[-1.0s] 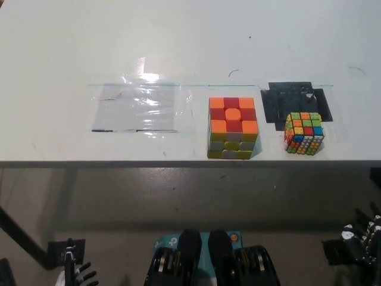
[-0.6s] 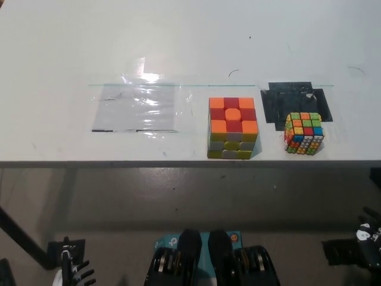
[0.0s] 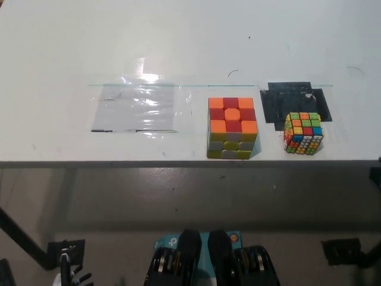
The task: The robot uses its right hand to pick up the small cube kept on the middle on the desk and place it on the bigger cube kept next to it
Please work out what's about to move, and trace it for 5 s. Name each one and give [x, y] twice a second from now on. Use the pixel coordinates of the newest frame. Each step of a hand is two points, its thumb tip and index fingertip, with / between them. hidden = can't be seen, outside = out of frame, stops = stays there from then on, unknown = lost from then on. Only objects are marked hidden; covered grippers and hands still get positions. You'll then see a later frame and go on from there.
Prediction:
small multicolored puzzle cube: [304, 133] [304, 133] [304, 133] [302, 131] [291, 130] [283, 132] [279, 134] [285, 135] [287, 115] [284, 80] [250, 82]
left robot hand: [64, 254]/[82, 267] [64, 256]/[86, 267] [65, 253]/[85, 265] [63, 240]/[81, 265] [63, 238]/[81, 265] [61, 232]/[82, 258] [58, 230]/[78, 252] [58, 232]/[77, 248] [60, 235]/[77, 248] [60, 235]/[76, 248] [59, 238]/[77, 248]
right robot hand: outside [353, 116]/[353, 96] [298, 141]/[317, 75] [288, 146]/[297, 89] [275, 145]/[278, 92] [266, 141]/[268, 101] [261, 138]/[260, 118] [266, 136]/[266, 119] [270, 119]/[271, 99] [266, 81]/[265, 59] [231, 84]/[229, 62]

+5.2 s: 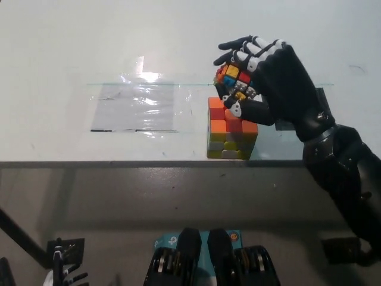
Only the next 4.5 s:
small multicolored puzzle cube: [236, 83] [243, 99] [233, 116] [233, 113] [235, 111] [237, 108] stops
left robot hand: [59, 239]/[77, 248] [58, 231]/[77, 251] [55, 228]/[76, 247] [55, 233]/[75, 247] [55, 240]/[75, 247] [54, 254]/[75, 247] [55, 259]/[74, 246] [54, 264]/[67, 270] [55, 268]/[66, 274] [56, 264]/[67, 270]
right robot hand: [217, 85]/[214, 64] [225, 100]/[221, 82] [213, 119]/[211, 101] [214, 123]/[213, 90] [217, 128]/[218, 77] [218, 127]/[218, 71] [214, 139]/[213, 84] [247, 161]/[256, 111] [313, 190]/[330, 149] [328, 216]/[345, 188]

